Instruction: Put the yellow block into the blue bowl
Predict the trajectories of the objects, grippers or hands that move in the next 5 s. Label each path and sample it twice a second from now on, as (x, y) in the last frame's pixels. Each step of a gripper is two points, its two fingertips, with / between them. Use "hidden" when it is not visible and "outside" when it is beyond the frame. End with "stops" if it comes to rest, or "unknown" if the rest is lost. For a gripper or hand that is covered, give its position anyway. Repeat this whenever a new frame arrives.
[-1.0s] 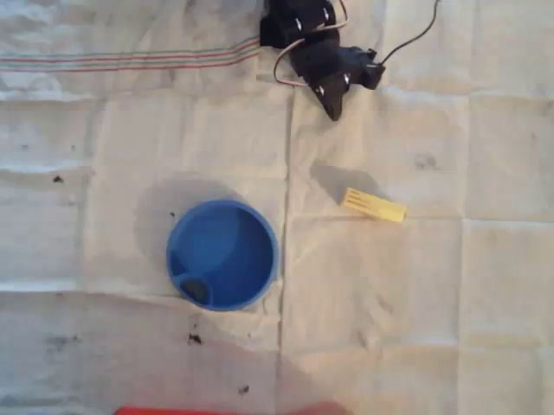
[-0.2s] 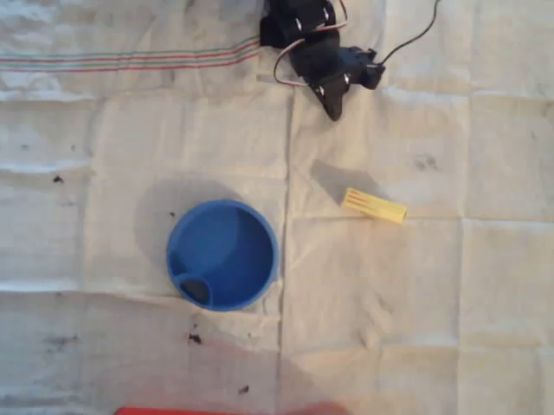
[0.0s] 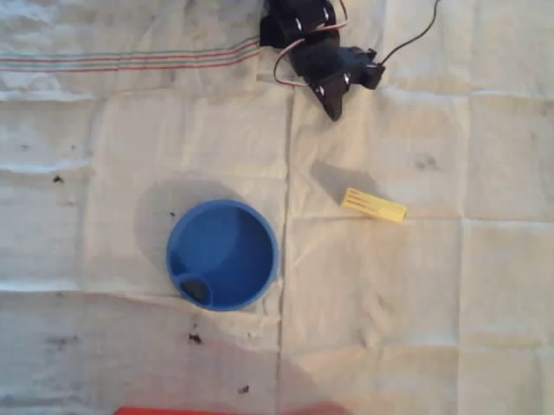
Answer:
gripper: (332, 117)/(332, 117) (332, 117)/(332, 117) (344, 129)/(344, 129) (370, 136)/(370, 136) (388, 169)/(388, 169) (394, 187)/(394, 187) (385, 200)/(380, 217) (377, 185)/(360, 246) (370, 177)/(352, 238) (365, 174)/(347, 233) (368, 183)/(352, 242)

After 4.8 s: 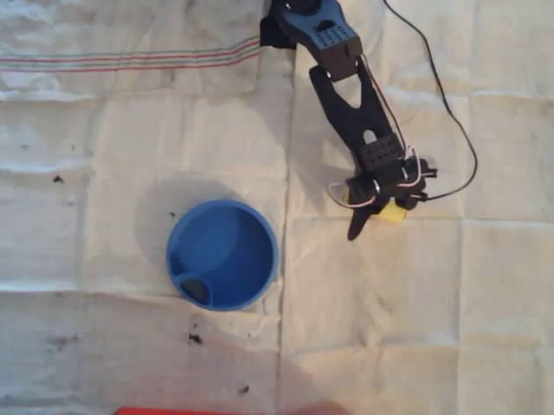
yellow block: (374, 205) (374, 205) (376, 198) (385, 196) (338, 212) (240, 208) (224, 229) (224, 249) (220, 252) stops
gripper: (365, 175)/(348, 234) (369, 185)/(352, 243) (369, 186)/(365, 199) (374, 192)/(372, 200) (338, 204)/(335, 211) (234, 202)/(227, 206) (204, 221)/(197, 224) (228, 238)/(222, 242) (229, 238)/(192, 261) (271, 200)/(269, 202) (326, 186)/(326, 186)

